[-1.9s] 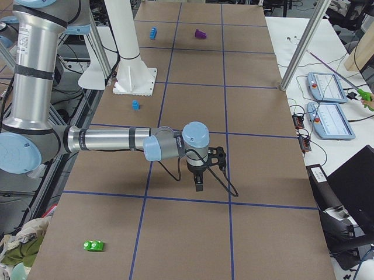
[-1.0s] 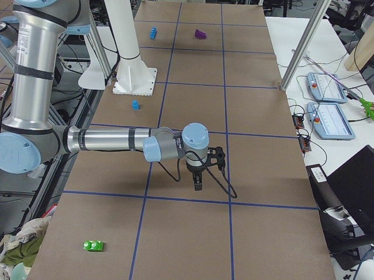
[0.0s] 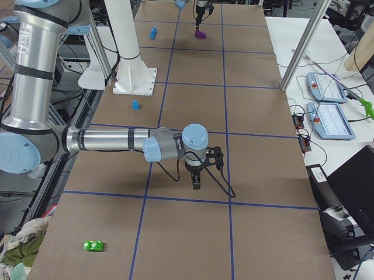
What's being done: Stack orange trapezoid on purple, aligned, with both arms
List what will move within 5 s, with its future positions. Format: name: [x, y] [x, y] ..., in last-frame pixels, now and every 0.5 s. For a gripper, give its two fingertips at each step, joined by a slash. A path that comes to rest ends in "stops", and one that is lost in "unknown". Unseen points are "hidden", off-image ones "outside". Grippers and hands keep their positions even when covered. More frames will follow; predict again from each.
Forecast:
purple trapezoid block: [200, 34] [200, 35] [199, 35] [200, 42] [202, 54] [204, 64] [206, 71] [208, 79] [209, 82] stops
robot's left gripper: [199, 24]/[196, 30] [200, 28]/[197, 34] [199, 31]/[197, 35] [196, 35]/[195, 37] [200, 48]/[200, 50] [202, 74]/[203, 76] [204, 80]/[205, 83] stops

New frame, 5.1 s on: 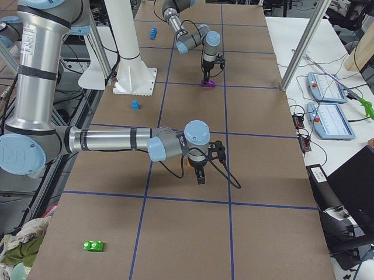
orange trapezoid block: [192, 161] [192, 161] [192, 161] [192, 161] [192, 161] [192, 161] [195, 153] [199, 145] [203, 124] [206, 98] [204, 75]
robot's left gripper: [204, 81]/[204, 85] [205, 77]/[205, 85] [208, 68]/[209, 76] [207, 67]/[208, 75] [207, 67]/[208, 75] [207, 66]/[208, 74] [207, 66]/[208, 74] [207, 66]/[208, 74] [204, 55]/[203, 62] [201, 41]/[199, 48] [201, 38]/[200, 45]
robot's right gripper: [196, 162]/[200, 180] [196, 162]/[200, 180] [196, 162]/[200, 180] [193, 153]/[197, 169] [195, 147]/[197, 162] [193, 153]/[194, 168] [191, 155]/[193, 167] [193, 151]/[194, 156] [202, 124]/[203, 129] [203, 90]/[203, 95] [200, 71]/[200, 75]

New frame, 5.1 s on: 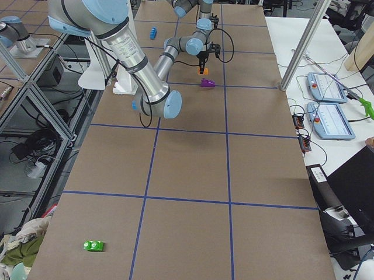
orange trapezoid block: [203, 71] [205, 73] [206, 74] [206, 75] [206, 76] [207, 78] [206, 78] [206, 79] [206, 79] [206, 79] hidden
robot's left gripper: [201, 38]/[200, 45] [201, 38]/[200, 44] [201, 38]/[200, 45] [201, 38]/[200, 45] [201, 38]/[200, 45] [201, 38]/[200, 45] [201, 38]/[200, 45] [201, 38]/[200, 45] [201, 38]/[200, 45] [201, 37]/[200, 43] [205, 27]/[203, 33]
robot's right gripper: [201, 70]/[201, 74] [204, 72]/[204, 75] [204, 74]/[205, 77] [204, 75]/[205, 79] [205, 75]/[205, 79] [205, 77]/[205, 80] [204, 79]/[204, 82] [203, 80]/[204, 83] [205, 77]/[205, 83] [204, 68]/[205, 76] [206, 78]/[206, 88]

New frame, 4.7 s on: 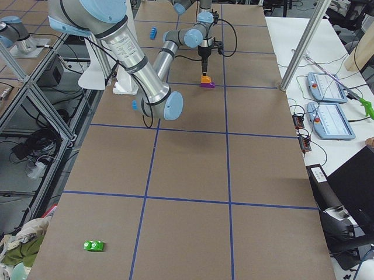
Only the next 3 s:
robot's left gripper: [202, 35]/[200, 41] [207, 21]/[204, 27] [212, 3]/[208, 8] outside stops
robot's right gripper: [204, 67]/[204, 76] [208, 88]/[209, 99] [212, 128]/[216, 144] [207, 159]/[211, 178] [206, 161]/[210, 180] stops

